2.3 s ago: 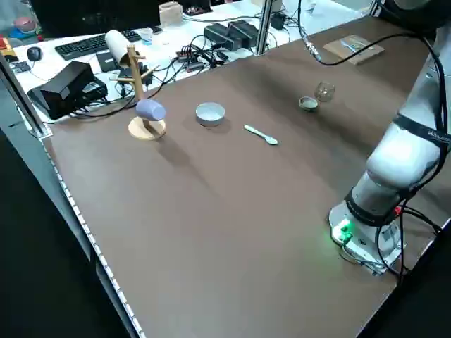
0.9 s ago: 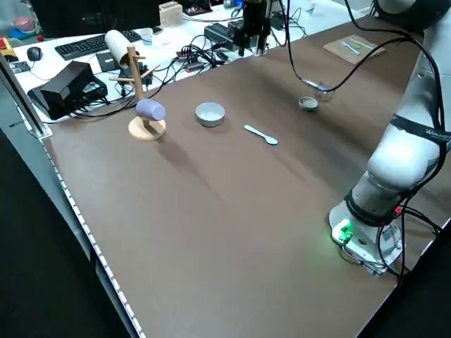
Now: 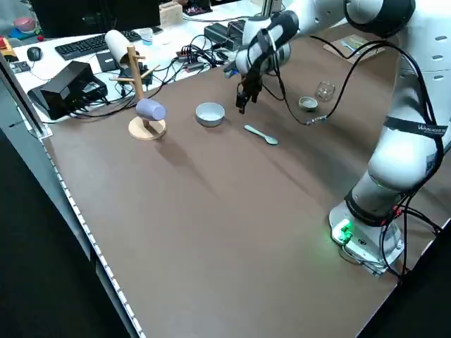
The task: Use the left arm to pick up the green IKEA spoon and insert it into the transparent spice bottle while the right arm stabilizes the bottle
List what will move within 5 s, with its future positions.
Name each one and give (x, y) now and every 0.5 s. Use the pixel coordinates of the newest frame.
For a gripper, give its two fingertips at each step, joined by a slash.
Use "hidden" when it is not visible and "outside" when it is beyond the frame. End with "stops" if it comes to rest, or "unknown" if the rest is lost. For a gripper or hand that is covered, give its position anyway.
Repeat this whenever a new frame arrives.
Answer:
green plastic spoon: (261, 135) (261, 135) (261, 135) (262, 135) (263, 135) (264, 124) (265, 105) (267, 87) (269, 76) (271, 69) (277, 63)
left gripper: (242, 113)/(254, 102) (244, 123)/(255, 112) (246, 132)/(255, 122) (247, 132)/(253, 124) (248, 131)/(252, 127) (249, 119)/(252, 116) (252, 100)/(255, 97) (254, 81)/(258, 78) (258, 70)/(262, 66) (262, 62)/(266, 59) (268, 55)/(273, 52)
right gripper: outside outside outside outside outside outside outside (339, 71)/(357, 77) (335, 74)/(353, 80) (330, 79)/(347, 86) (325, 84)/(342, 91)

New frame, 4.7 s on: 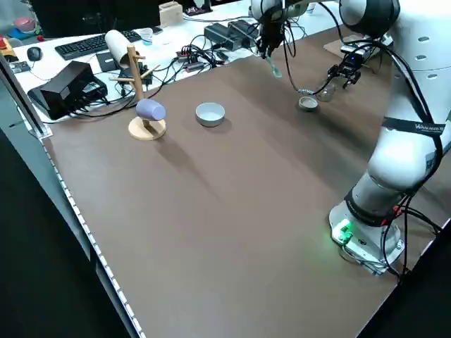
green plastic spoon: (273, 66) (280, 59) (287, 53) (297, 48) (308, 45) (320, 42) (324, 49) (327, 59) (330, 69) (330, 74) (330, 78)
left gripper: (264, 58)/(268, 56) (273, 51)/(277, 49) (282, 44)/(286, 42) (293, 39)/(297, 37) (306, 37)/(310, 35) (319, 34)/(323, 33) (325, 42)/(329, 40) (330, 52)/(333, 49) (335, 61)/(338, 59) (336, 67)/(339, 64) (337, 72)/(340, 68)
right gripper: (327, 82)/(344, 89) (324, 86)/(341, 93) (321, 90)/(337, 98) (319, 92)/(335, 100) (318, 93)/(333, 101) stops

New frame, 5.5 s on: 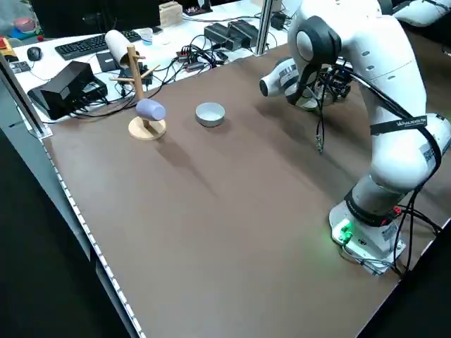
left gripper: (338, 77)/(340, 73) (344, 80)/(337, 70) (328, 72)/(321, 62) (307, 61)/(302, 52) (285, 49)/(283, 41) (253, 49)/(271, 46) (239, 42)/(264, 41) outside outside outside outside
right gripper: (318, 94)/(331, 101) (318, 94)/(331, 101) (321, 89)/(335, 96) (324, 83)/(340, 89) (328, 77)/(345, 83) outside outside outside outside outside outside

